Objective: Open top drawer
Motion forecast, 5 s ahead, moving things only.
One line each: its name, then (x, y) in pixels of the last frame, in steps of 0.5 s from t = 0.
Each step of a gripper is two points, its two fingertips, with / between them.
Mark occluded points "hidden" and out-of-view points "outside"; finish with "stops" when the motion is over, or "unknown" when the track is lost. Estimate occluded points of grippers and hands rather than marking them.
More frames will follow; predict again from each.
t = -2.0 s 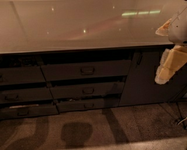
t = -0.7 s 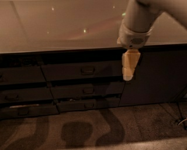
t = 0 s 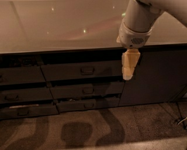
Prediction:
robot gripper: (117, 41)/(127, 78) (115, 43)/(129, 87) (116, 47)/(130, 88) (118, 51)/(131, 86) (119, 52)/(131, 85) (121, 54)/(132, 85) (122, 54)/(132, 84) (113, 56)/(126, 83) (105, 56)/(121, 82) (100, 57)/(118, 82) (98, 59)/(117, 85)

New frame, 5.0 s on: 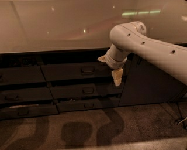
robot gripper: (98, 59)/(117, 85) (102, 60)/(120, 84) (105, 61)/(122, 82) (107, 62)/(124, 82) (106, 62)/(124, 82) (106, 62)/(124, 82) (107, 62)/(124, 83) (110, 64)/(125, 87) (110, 61)/(124, 85) (109, 60)/(123, 84) (108, 60)/(123, 84)

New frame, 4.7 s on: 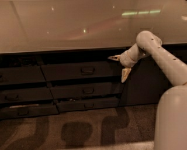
robot gripper: (108, 58)/(123, 82) (108, 62)/(123, 85) (108, 63)/(123, 86) (107, 62)/(122, 85) (106, 59)/(122, 82) (110, 56)/(124, 78) (110, 58)/(124, 80) (110, 59)/(123, 83) (110, 59)/(121, 80) (110, 59)/(116, 76) (110, 59)/(115, 73)

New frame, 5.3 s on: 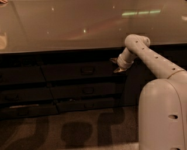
dark grey drawer: (86, 70) (86, 70) (86, 71) (86, 71) (86, 73) (87, 73) (87, 74) stops
robot gripper: (110, 59)/(114, 72) (110, 59)/(114, 72) (110, 60)/(114, 71) (110, 61)/(114, 71) (111, 63)/(115, 72) (112, 63)/(116, 72) (113, 64)/(117, 74) (114, 65)/(117, 74) (114, 66)/(117, 74) (115, 66)/(118, 74) (115, 67)/(118, 76)

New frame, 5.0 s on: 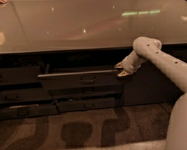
robot gripper: (115, 67)/(118, 76) (118, 77)/(121, 84) (122, 87)/(123, 92) (124, 94)/(125, 97) (123, 91)/(126, 99) (120, 84)/(128, 101) (118, 70)/(131, 100) (119, 70)/(129, 95) (120, 75)/(125, 88) (121, 80)/(123, 85) (121, 80)/(122, 83)

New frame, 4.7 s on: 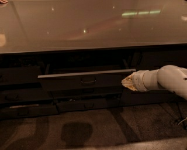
robot gripper: (122, 81)/(123, 84) (121, 80)/(121, 82) (120, 78)/(120, 81) (118, 71)/(119, 74) (116, 64)/(117, 67) (116, 64)/(117, 67) (117, 65)/(118, 68) (116, 67)/(117, 69) (116, 68)/(117, 71) (118, 63)/(119, 66) (118, 63)/(120, 66)

